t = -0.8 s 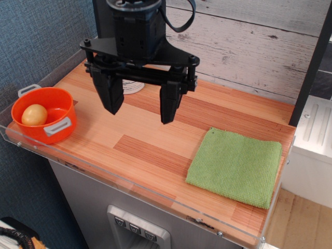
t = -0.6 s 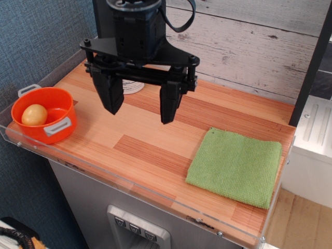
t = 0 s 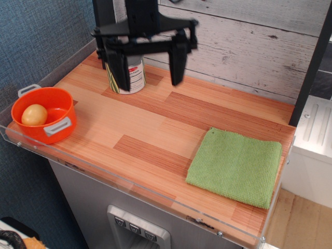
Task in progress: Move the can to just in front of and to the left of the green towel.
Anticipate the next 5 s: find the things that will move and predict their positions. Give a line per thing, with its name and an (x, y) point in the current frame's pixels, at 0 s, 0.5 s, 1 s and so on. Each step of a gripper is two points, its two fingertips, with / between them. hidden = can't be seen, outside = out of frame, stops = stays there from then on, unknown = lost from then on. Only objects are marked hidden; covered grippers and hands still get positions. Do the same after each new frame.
green bean can: (126, 70) (126, 70) (126, 70) (126, 70) (126, 70) (126, 71) (127, 73) (135, 78) (151, 82) (168, 88) (181, 94)
black robot gripper: (126, 92)/(175, 86) (124, 60)/(160, 47) (111, 50)/(142, 35) (100, 43)/(127, 28) (95, 50)/(122, 37) (95, 58)/(121, 46) (95, 65)/(121, 51) (109, 70)/(132, 56) (126, 71)/(140, 58) (144, 75)/(154, 63) (156, 84)/(171, 69)

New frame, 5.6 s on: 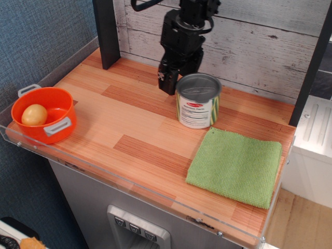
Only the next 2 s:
green bean can: (198, 101) (209, 103) stops
black robot gripper: (171, 95)/(192, 77) (181, 99)/(203, 81) (171, 91)/(192, 78) (135, 61)/(167, 56) (114, 44)/(151, 43)

